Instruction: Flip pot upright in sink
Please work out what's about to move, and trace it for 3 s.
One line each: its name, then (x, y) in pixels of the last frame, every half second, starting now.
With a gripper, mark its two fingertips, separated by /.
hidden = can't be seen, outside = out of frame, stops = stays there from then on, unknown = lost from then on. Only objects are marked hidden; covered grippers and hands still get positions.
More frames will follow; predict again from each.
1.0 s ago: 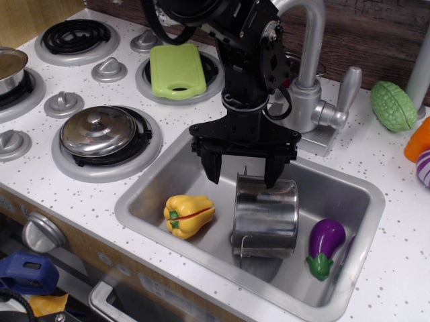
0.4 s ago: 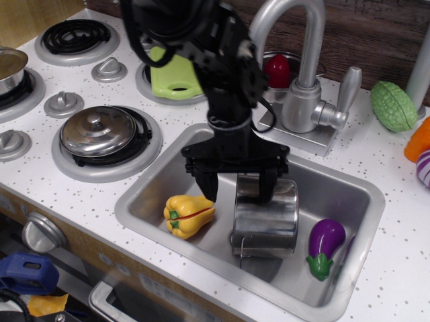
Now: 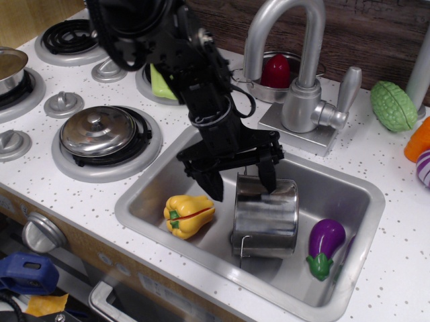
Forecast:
steel pot: (265, 217) (269, 218) (270, 213) (270, 212) (274, 211) (247, 219) (236, 216)
yellow bell pepper: (188, 215) (188, 215) (188, 215) (188, 215) (188, 215) (181, 214) (179, 215)
black robot gripper: (220, 201)/(271, 193) (239, 206)/(284, 183) (252, 213)/(290, 181) (259, 221)/(296, 187) (267, 218)/(296, 196) (267, 215)/(288, 205) (267, 214)/(286, 209)

